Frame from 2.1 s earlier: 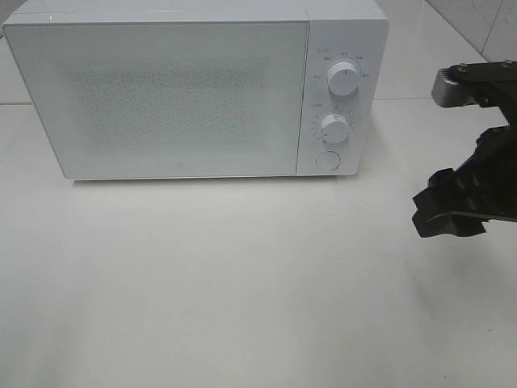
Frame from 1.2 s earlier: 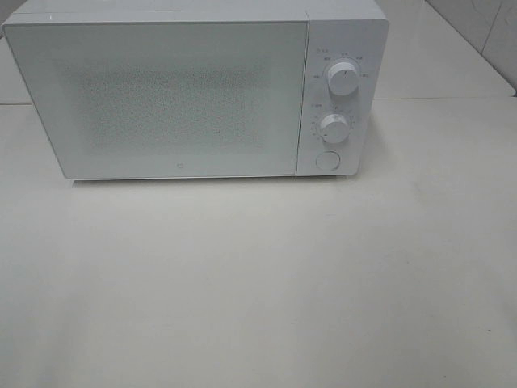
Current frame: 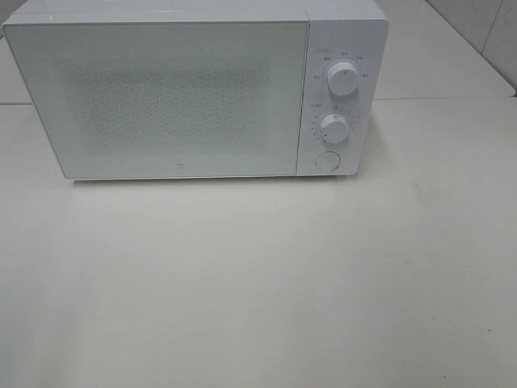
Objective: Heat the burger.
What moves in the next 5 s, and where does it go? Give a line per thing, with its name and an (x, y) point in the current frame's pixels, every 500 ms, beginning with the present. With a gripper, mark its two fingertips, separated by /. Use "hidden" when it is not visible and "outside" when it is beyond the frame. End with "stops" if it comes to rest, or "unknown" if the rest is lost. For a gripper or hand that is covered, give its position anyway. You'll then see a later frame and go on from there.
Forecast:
black robot gripper: outside outside outside outside outside (496, 151)/(500, 145) (478, 166)/(483, 160) (420, 159)/(427, 156) (359, 156)/(367, 154) (328, 155)/(337, 154) (330, 159)/(336, 160)

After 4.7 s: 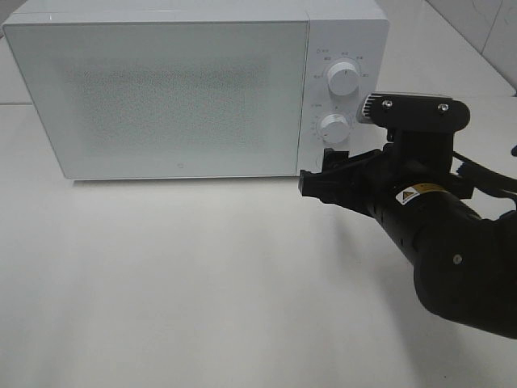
white microwave door: (166, 100) (166, 100) (166, 100) (166, 100) (166, 100) (166, 100) (166, 100) (166, 100) (166, 100) (166, 100) (162, 117)
black robot gripper: (326, 154)/(334, 153) (333, 162)/(338, 166) (341, 171)/(343, 179) (339, 186)/(340, 194) (332, 175)/(334, 183) (327, 160)/(328, 167) (327, 157)/(328, 164) stops

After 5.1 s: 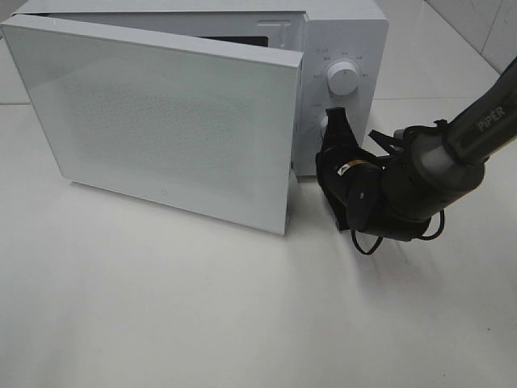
white microwave door: (162, 121) (113, 159) (77, 182) (55, 194) stops
black robot gripper: (325, 157)/(326, 163) (325, 156)/(326, 163) (324, 154)/(325, 161) (323, 156)/(324, 163) (320, 174)/(322, 181) (317, 192)/(320, 199) (331, 210)/(341, 216) (342, 218)/(355, 220) (341, 209)/(351, 205) (308, 187)/(323, 185) (275, 167)/(294, 169)

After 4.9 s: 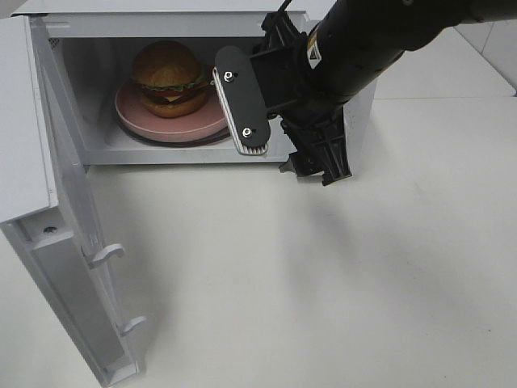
pink plate: (179, 103) (179, 103) (179, 103) (179, 103) (179, 103) (179, 104) (181, 105) (189, 108) (195, 113) (190, 118) (195, 125)
burger: (170, 79) (170, 79) (170, 79) (170, 79) (170, 79) (170, 79) (171, 80) (181, 83) (185, 88) (178, 94) (182, 101)
black robot gripper: (281, 169)/(301, 170) (250, 161)/(267, 164) (223, 144)/(227, 160) (202, 144)/(204, 163) (194, 141)/(195, 164) (192, 135)/(193, 162) (193, 132)/(195, 147) (196, 134)/(198, 148) (200, 140)/(202, 153) (198, 146)/(201, 158) (210, 154)/(213, 167)

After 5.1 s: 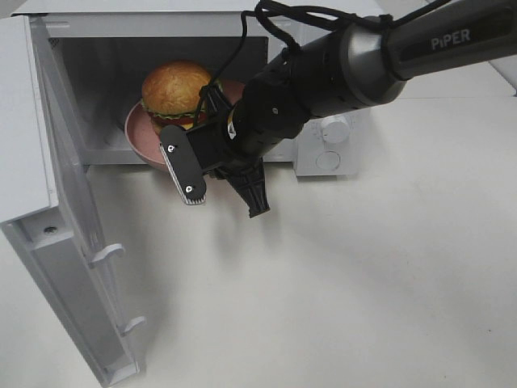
pink plate: (195, 127) (194, 128) (211, 144) (240, 160) (269, 169) (345, 171) (434, 158) (497, 158) hidden hidden hidden
burger: (183, 103) (182, 101) (200, 115) (228, 128) (258, 132) (335, 130) (431, 116) (494, 125) hidden hidden hidden
black robot gripper: (212, 156)/(216, 168) (220, 161)/(223, 173) (245, 175)/(248, 188) (283, 191)/(286, 203) (325, 199)/(328, 212) (408, 198)/(411, 212) (502, 182)/(506, 196) (515, 194)/(515, 207) (515, 234)/(515, 247) (515, 263)/(515, 275) (515, 275)/(515, 287)

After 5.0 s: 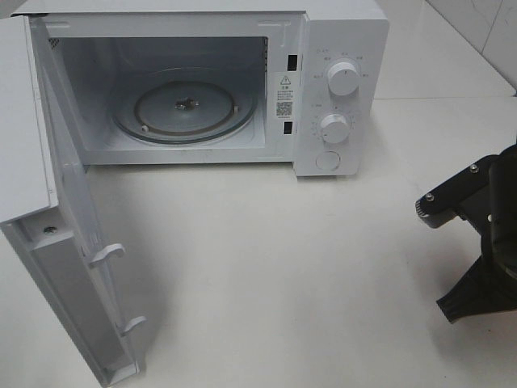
pink plate: hidden (515, 295) (515, 289) (515, 283) stops
black robot gripper: (515, 275)/(515, 287) (511, 293)/(503, 303) (502, 295)/(484, 307) (499, 277)/(461, 287) (493, 271)/(464, 275) outside outside outside outside outside outside

